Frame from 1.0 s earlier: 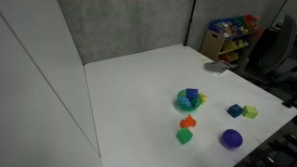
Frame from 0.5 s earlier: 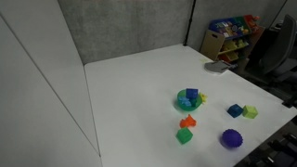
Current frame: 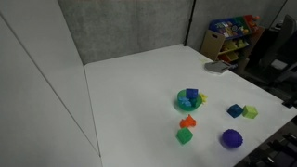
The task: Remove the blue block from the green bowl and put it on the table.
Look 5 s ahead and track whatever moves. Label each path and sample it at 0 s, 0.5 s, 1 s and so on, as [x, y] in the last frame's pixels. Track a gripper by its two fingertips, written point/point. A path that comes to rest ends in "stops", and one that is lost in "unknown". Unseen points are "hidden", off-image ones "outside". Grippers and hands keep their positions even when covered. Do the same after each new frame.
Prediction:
blue block: [192, 93] [192, 93] [192, 93] [192, 93] [192, 93] [192, 93] [192, 93] [193, 91] [196, 85] [199, 79] [205, 82]
gripper: [280, 72]/[268, 79] [233, 66]/[216, 72] [210, 71]/[195, 76] [200, 75]/[186, 78] [199, 80]/[186, 83] [199, 85]/[187, 88] [200, 88]/[189, 92] [200, 90]/[190, 94] [196, 89]/[189, 91] [202, 77]/[195, 79] [223, 80]/[215, 82]

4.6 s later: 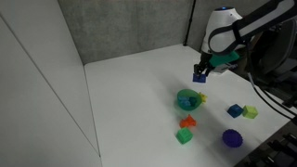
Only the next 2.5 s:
blue block: [200, 78] [206, 83] [212, 87] [218, 91] stops
gripper: [205, 76]/[198, 79] [228, 81]/[220, 83] [248, 83]/[236, 86] [248, 75]/[233, 80] [245, 62]/[231, 66] [251, 47]/[237, 51]

